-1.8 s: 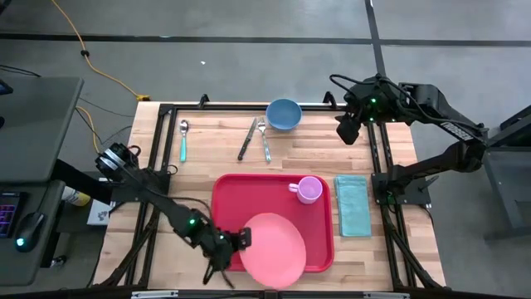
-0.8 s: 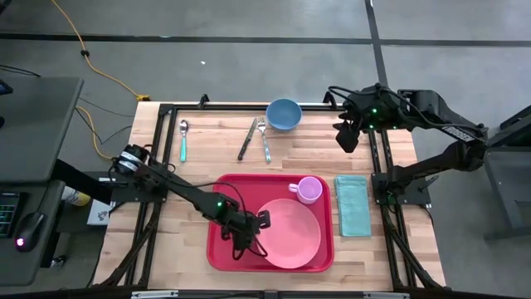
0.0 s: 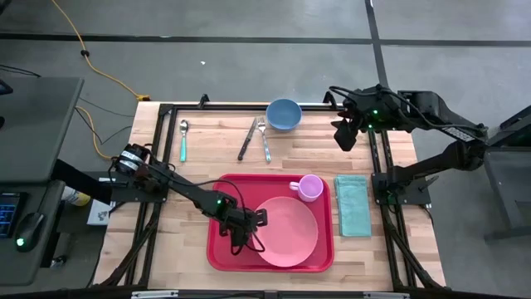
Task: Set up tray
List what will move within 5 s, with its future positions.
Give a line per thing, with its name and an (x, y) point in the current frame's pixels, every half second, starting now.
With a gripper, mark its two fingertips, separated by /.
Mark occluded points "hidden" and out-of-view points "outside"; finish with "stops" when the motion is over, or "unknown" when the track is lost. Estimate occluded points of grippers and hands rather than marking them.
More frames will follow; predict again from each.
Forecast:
robot's left gripper: (255, 231)/(255, 231) (260, 229)/(255, 231) (262, 225)/(253, 228) (245, 215)/(236, 218) (238, 162)/(238, 167) (207, 117)/(210, 122) (188, 113)/(192, 119) (185, 124)/(190, 129) (186, 127)/(191, 132) stops
robot's right gripper: (331, 124)/(337, 116) (331, 123)/(336, 115) (331, 123)/(337, 115) (331, 123)/(336, 115) (331, 123)/(336, 115) (343, 104)/(351, 96) (330, 115)/(336, 111) (306, 104)/(313, 102) (298, 108)/(306, 105) (296, 117)/(304, 115) (292, 124)/(300, 123)

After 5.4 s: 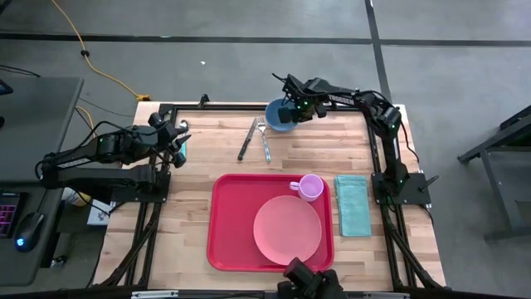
blue bowl: (282, 115) (281, 119) (289, 99) (293, 118) (294, 161) (295, 208) (288, 221) (285, 233) stops
robot's right gripper: (294, 122)/(297, 122) (296, 121)/(296, 121) (303, 97)/(303, 97) (309, 110)/(309, 110) (305, 170)/(305, 170) (315, 202)/(315, 202) (307, 214)/(307, 214) (303, 226)/(303, 226) (309, 229)/(309, 229) (306, 226)/(306, 226) (307, 231)/(307, 231)

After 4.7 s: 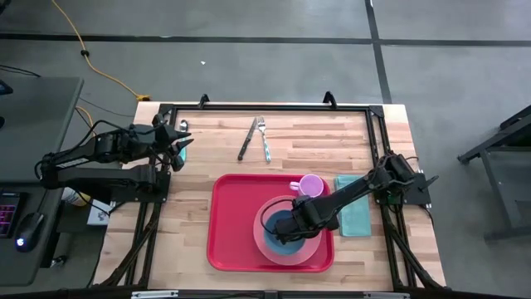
blue bowl: (285, 233) (289, 234) (295, 235) stops
robot's right gripper: (305, 227)/(305, 227) (309, 232)/(309, 232) (312, 231)/(315, 230) (311, 228)/(323, 225) (329, 211)/(342, 209) (337, 217)/(349, 216) (337, 221)/(348, 221) (336, 223)/(347, 223) (336, 226)/(347, 226) (342, 231)/(353, 230) (342, 231)/(353, 230)

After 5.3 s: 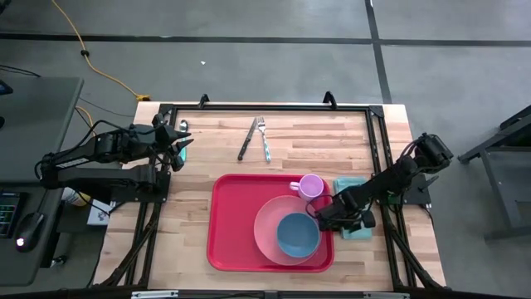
teal cloth napkin: (353, 208) (352, 209) (351, 210) (349, 207) (345, 201) (338, 184) (322, 166) (293, 145) (255, 162) (238, 190) (236, 198)
robot's left gripper: (191, 133)/(194, 140) (191, 133)/(194, 139) (191, 133)/(194, 139) (191, 133)/(194, 139) (191, 133)/(194, 140) (193, 137)/(196, 144) (198, 141)/(200, 148) (201, 143)/(202, 150) (202, 149)/(201, 157) stops
robot's right gripper: (340, 234)/(348, 234) (341, 235)/(345, 234) (343, 235)/(343, 235) (344, 228)/(344, 228) (347, 220)/(347, 220) (347, 195)/(347, 195) (333, 155)/(333, 155) (302, 137)/(302, 137) (253, 155)/(253, 155) (238, 186)/(238, 186) (241, 196)/(241, 196)

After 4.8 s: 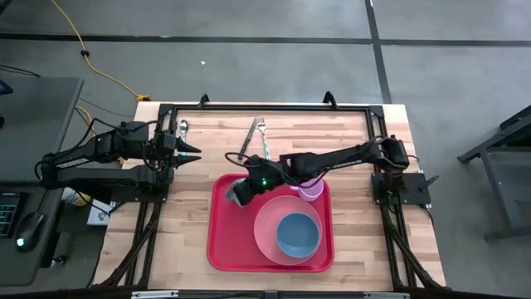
teal cloth napkin: (236, 194) (236, 206) (235, 218) (235, 221) (237, 226) (239, 230) stops
robot's left gripper: (202, 151)/(201, 158) (202, 152)/(201, 159) (202, 154)/(201, 161) (201, 156)/(200, 163) (201, 157)/(200, 164) (201, 157)/(200, 164) (201, 156)/(200, 163) (200, 165)/(199, 171) (205, 180)/(204, 186) (220, 207)/(218, 213) (224, 211)/(223, 217)
robot's right gripper: (238, 189)/(238, 189) (242, 210)/(242, 210) (238, 232)/(238, 232) (235, 227)/(236, 227) (240, 240)/(243, 236) (232, 219)/(232, 218) (237, 195)/(237, 195) (261, 156)/(261, 156) (296, 129)/(296, 129) (302, 118)/(302, 118) (302, 118)/(302, 118)

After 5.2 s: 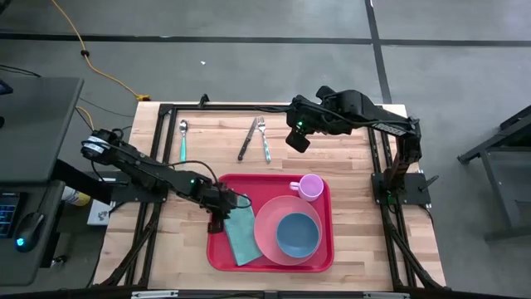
teal cloth napkin: (239, 230) (239, 230) (239, 230) (240, 230) (236, 232) (233, 225) (234, 220) stops
robot's left gripper: (230, 213)/(230, 219) (232, 212)/(232, 218) (229, 210)/(229, 216) (228, 212)/(227, 218) (225, 211)/(223, 217) (227, 202)/(224, 208) (234, 190)/(232, 196) (234, 197)/(232, 202) (248, 184)/(246, 190) (239, 122)/(239, 128) (206, 103)/(208, 109)
robot's right gripper: (302, 118)/(302, 118) (302, 118)/(302, 118) (302, 118)/(302, 118) (302, 118)/(302, 118) (302, 118)/(302, 118) (302, 119)/(302, 119) (302, 120)/(302, 120) (301, 121)/(301, 121) (300, 128)/(300, 128) (300, 136)/(300, 136) (321, 114)/(321, 114)

